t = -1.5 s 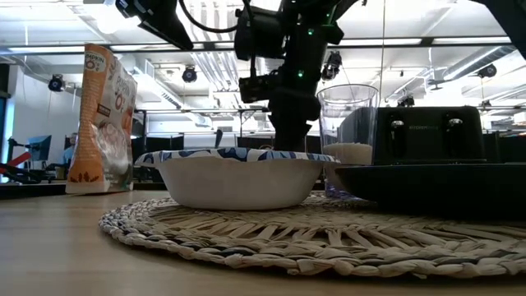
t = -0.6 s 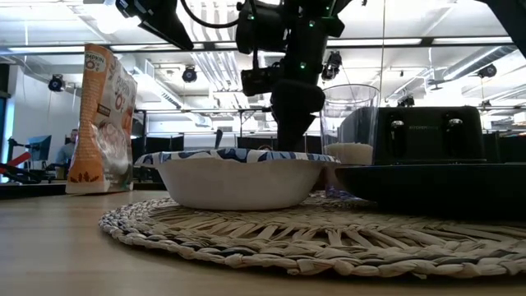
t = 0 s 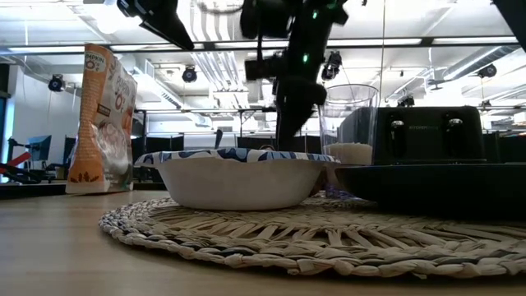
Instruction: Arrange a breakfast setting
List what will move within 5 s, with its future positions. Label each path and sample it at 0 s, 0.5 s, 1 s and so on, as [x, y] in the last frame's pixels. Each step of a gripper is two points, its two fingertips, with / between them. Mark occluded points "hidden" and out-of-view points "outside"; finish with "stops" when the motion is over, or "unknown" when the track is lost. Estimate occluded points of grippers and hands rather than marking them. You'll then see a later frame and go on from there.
iridescent metal spoon: [215, 158] [215, 158] [215, 158] [215, 158] [215, 158] [215, 158] [214, 158] [211, 156] [225, 132] [229, 114] [230, 96]
robot's left gripper: [185, 46]/[191, 47] [188, 57]/[193, 62] [210, 79]/[210, 82] [213, 113]/[213, 116] [215, 126]/[213, 131] [217, 138]/[215, 143] [215, 144]/[215, 144] [213, 143]/[213, 143] [227, 114]/[227, 114] [230, 98]/[230, 98] [234, 70]/[234, 70]
robot's right gripper: [278, 145]/[276, 140] [285, 46]/[288, 54] [317, 48]/[321, 53] [351, 67]/[353, 66] [358, 69]/[361, 68] [358, 69]/[362, 68] [358, 69]/[362, 68] [358, 69]/[361, 68] [358, 69]/[362, 68] [358, 69]/[362, 68] [367, 70]/[369, 69]

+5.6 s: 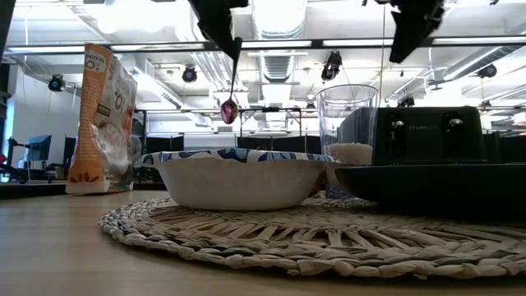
iridescent metal spoon: [233, 82] [210, 74] [169, 89] [138, 120] [138, 125] [125, 144] [111, 165] [93, 177] [82, 188] [80, 200] [77, 211]
robot's left gripper: [234, 59]/[234, 59] [215, 37]/[215, 37] [180, 58]/[180, 58] [142, 96]/[142, 96] [142, 99]/[142, 99] [123, 124]/[123, 124] [98, 159]/[98, 159] [91, 168]/[91, 168] [70, 185]/[70, 185] [46, 194]/[41, 194] [67, 190]/[39, 194]
robot's right gripper: [389, 60]/[394, 63] [405, 86]/[409, 92] [415, 95]/[417, 103] stops

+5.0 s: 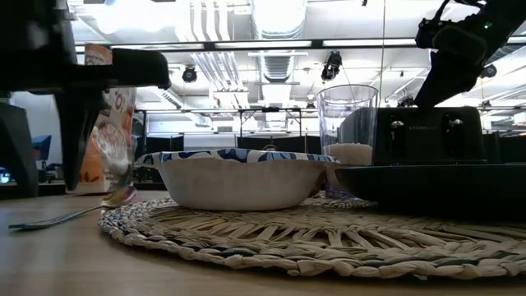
iridescent metal spoon: [77, 212] [77, 212] [77, 212] [77, 212] [77, 212] [77, 212] [79, 210] [83, 207] [103, 197] [131, 183] [136, 203]
white paper bowl with blue rim: [238, 179] [238, 179] [238, 179] [238, 179] [238, 179] [238, 179] [239, 179] [242, 179] [245, 179] [248, 179] [251, 179]
robot's left gripper: [68, 189]/[39, 193] [64, 155]/[42, 157] [67, 177]/[64, 179] [95, 170]/[108, 169] [97, 194]/[113, 196] [99, 205]/[107, 206] [101, 215]/[108, 215] [108, 210]/[108, 210] [131, 186]/[131, 186] [162, 175]/[163, 175] [160, 195]/[161, 194]

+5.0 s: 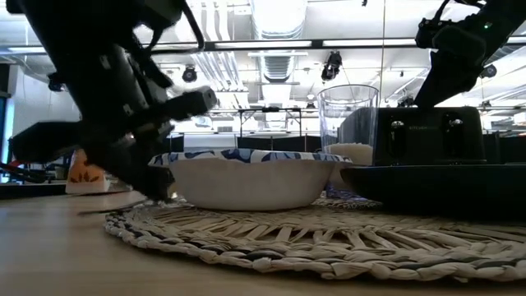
iridescent metal spoon: [136, 203] [127, 203] [115, 207] stops
robot's left gripper: [160, 195]/[161, 194] [154, 185]/[159, 184] [129, 149]/[140, 148] [153, 126]/[157, 123] [205, 108]/[205, 104] [200, 118]/[200, 116] [177, 134]/[176, 132] [177, 133]/[176, 131] [166, 130]/[165, 127] [144, 126]/[141, 122] [131, 121]/[128, 117]

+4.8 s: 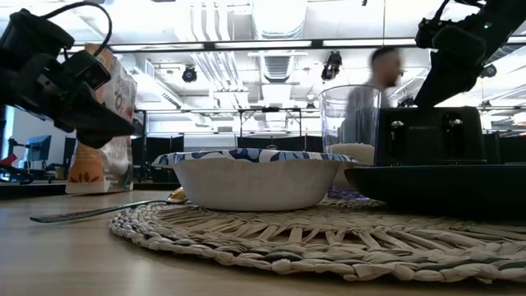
robot's left gripper: [132, 132]/[128, 128] [132, 116]/[129, 112] [132, 120]/[129, 116] stops
robot's right gripper: [415, 98]/[417, 105] [415, 98]/[417, 105] [415, 98]/[417, 105] [415, 98]/[417, 105] [415, 96]/[417, 104] [396, 39]/[396, 52] [431, 6]/[416, 23] [427, 30]/[413, 44] [425, 34]/[411, 46] stops

